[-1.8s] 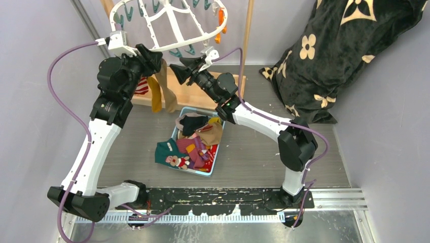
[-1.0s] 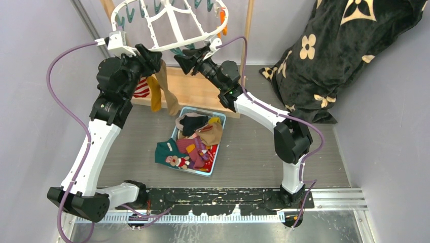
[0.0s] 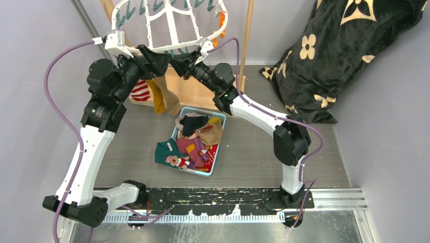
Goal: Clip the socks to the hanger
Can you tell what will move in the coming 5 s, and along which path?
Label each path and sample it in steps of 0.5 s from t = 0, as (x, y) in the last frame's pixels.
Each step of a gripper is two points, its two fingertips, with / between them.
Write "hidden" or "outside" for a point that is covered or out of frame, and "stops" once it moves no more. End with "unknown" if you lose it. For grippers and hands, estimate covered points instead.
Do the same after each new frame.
tan sock: (210, 134) (210, 134) (210, 134) (210, 134) (210, 134) (210, 134) (210, 135) (204, 140) (195, 149) (188, 156) (189, 156)
tan sock: (167, 90) (164, 91) (162, 92) (160, 91) (157, 87) stops
mustard yellow sock: (157, 93) (153, 93) (151, 92) (149, 91) (146, 86) stops
red and white striped sock: (140, 85) (137, 85) (136, 85) (137, 81) stops
robot's left gripper: (153, 56)/(170, 54) (154, 56)/(167, 53) (155, 57)/(165, 54) (160, 55)/(167, 52) (162, 52)/(163, 51) stops
robot's right gripper: (167, 59)/(170, 57) (161, 58)/(164, 56) (161, 59)/(163, 57) (160, 59)/(163, 57) (156, 66)/(165, 58) (193, 98)/(204, 90) (205, 138)/(214, 132) (203, 132)/(203, 132) (181, 138)/(185, 133) (195, 146)/(205, 138) (199, 145)/(209, 141)

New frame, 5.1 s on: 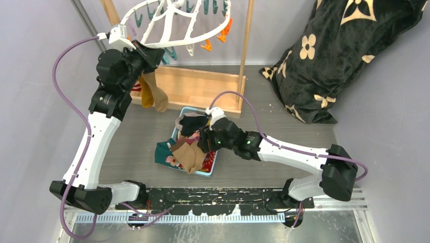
tan sock: (189, 156) (189, 157) (189, 157) hidden (189, 157) hidden (190, 149) (196, 137) (197, 144) stops
robot's right gripper: (198, 145)/(208, 139) (175, 158)/(181, 147) (177, 153)/(180, 148) (179, 142)/(179, 142) (173, 145)/(180, 136) (179, 148)/(183, 143) (188, 131)/(188, 131) (191, 112)/(191, 112) (198, 126)/(202, 125) (195, 122)/(203, 119) (197, 127)/(204, 126)

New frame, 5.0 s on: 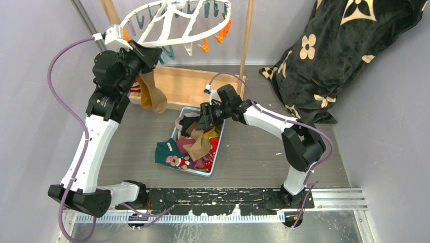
tan sock: (197, 144) (197, 144) (197, 144) (196, 132) (192, 104) (177, 103) (179, 97) stops
robot's right gripper: (196, 128)/(203, 127) (194, 126)/(197, 125) (195, 128)/(198, 127) (192, 109)/(192, 109) (179, 85)/(179, 85) (174, 77)/(174, 77) (169, 73)/(169, 73) (161, 75)/(161, 75) (163, 73)/(163, 73) (166, 77)/(166, 77) (169, 74)/(169, 74)

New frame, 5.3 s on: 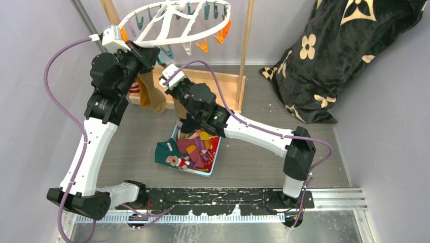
tan sock: (177, 98) (177, 96) (176, 95) (175, 96) (174, 96) (174, 97) (174, 97) (172, 96) (171, 94) (172, 89) (178, 84)
tan sock: (153, 89) (153, 89) (153, 89) (153, 88) (152, 88) (152, 89) (152, 89) (152, 89) (160, 89) (165, 89) (165, 87)
mustard yellow sock: (144, 88) (144, 88) (144, 88) (143, 87) (143, 87) (143, 87) (143, 87) (143, 87) (150, 89) (152, 89) (156, 91)
red and white striped sock: (134, 80) (134, 80) (134, 80) (134, 80) (134, 80) (134, 80) (134, 80) (134, 80) (138, 80) (137, 82) (146, 74)
robot's left gripper: (156, 49)/(157, 49) (156, 49)/(157, 49) (156, 49)/(157, 49) (155, 49)/(156, 48) (154, 49)/(156, 48) (154, 49)/(156, 48) (154, 49)/(156, 48) (154, 49)/(156, 48) (150, 50)/(157, 47) (149, 49)/(153, 48) (145, 47)/(150, 45)
robot's right gripper: (169, 72)/(169, 72) (169, 67)/(169, 67) (166, 66)/(166, 66) (165, 70)/(165, 70) (165, 71)/(165, 71) (163, 71)/(163, 71) (163, 71)/(163, 71) (161, 67)/(161, 67) (160, 69)/(160, 69) (156, 76)/(165, 67) (199, 50)/(210, 45)

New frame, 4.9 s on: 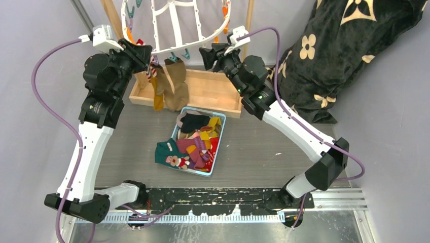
tan sock: (178, 84) (178, 86) (179, 85) (179, 85) (180, 85) (180, 86) (166, 86) (166, 87) (170, 88) (167, 86) (165, 88)
tan sock: (165, 87) (165, 89) (165, 89) (167, 89) (167, 89) (167, 89) (157, 87) (155, 86) (158, 88) (159, 85) (155, 87)
mustard yellow sock: (157, 91) (152, 91) (156, 92) (155, 90) (157, 91) (155, 92) (144, 86) stops
red and white striped sock: (148, 72) (133, 85) (146, 75) (139, 81) (146, 81) (142, 82) hidden hidden (135, 80) (135, 77) (134, 76)
robot's left gripper: (146, 47)/(150, 46) (148, 53)/(156, 50) (152, 56)/(161, 54) (151, 56)/(161, 54) (148, 54)/(161, 51) (160, 61)/(168, 60) (170, 65)/(177, 63) (167, 60)/(170, 59) stops
robot's right gripper: (199, 49)/(210, 45) (191, 66)/(202, 60) (186, 67)/(195, 61) (184, 60)/(192, 54) (186, 59)/(188, 57) (185, 62)/(187, 60) (174, 67)/(176, 66) (172, 69)/(173, 68) (173, 68)/(179, 62) (170, 64)/(173, 62) (172, 75)/(177, 73)

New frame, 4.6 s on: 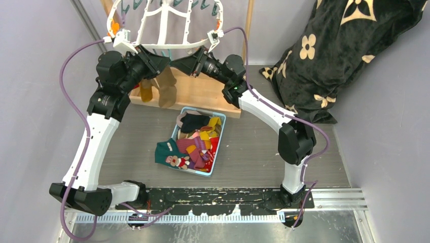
tan sock: (167, 86) (165, 89) (167, 86) (162, 90) (168, 85) (159, 89) (171, 82) (174, 85) (161, 89) (161, 87) (165, 86)
white round clip hanger: (165, 17) (170, 16) (174, 15) (171, 15) (174, 15) (173, 15) (174, 15) (168, 16) (171, 13) stops
tan sock: (159, 84) (153, 88) (158, 85) (151, 88) (159, 84) (148, 88) (159, 83) (161, 87) (149, 87) (151, 88) (155, 87)
mustard yellow sock: (146, 85) (144, 90) (151, 86) (142, 89) (153, 84) (140, 90) (154, 83) (154, 95) (141, 90) (145, 85) (149, 84)
red and white striped sock: (135, 76) (134, 77) (139, 73) (132, 78) (140, 73) (131, 77) (140, 74) (140, 87) (130, 80) (133, 74) (137, 73)
robot's left gripper: (166, 59)/(169, 58) (166, 59)/(169, 58) (164, 59)/(167, 58) (164, 59)/(167, 58) (164, 59)/(167, 58) (158, 61)/(171, 55) (158, 53)/(164, 47) (168, 56)/(171, 53) (163, 58)/(167, 54) (155, 61)/(159, 58) (155, 57)/(159, 55)
robot's right gripper: (170, 63)/(172, 62) (168, 81)/(176, 76) (164, 73)/(173, 66) (167, 63)/(171, 60) (166, 65)/(169, 63) (167, 64)/(169, 63) (176, 61)/(178, 60) (178, 56)/(179, 55) (164, 69)/(165, 69) (164, 71)/(168, 68) (180, 62)/(187, 58)

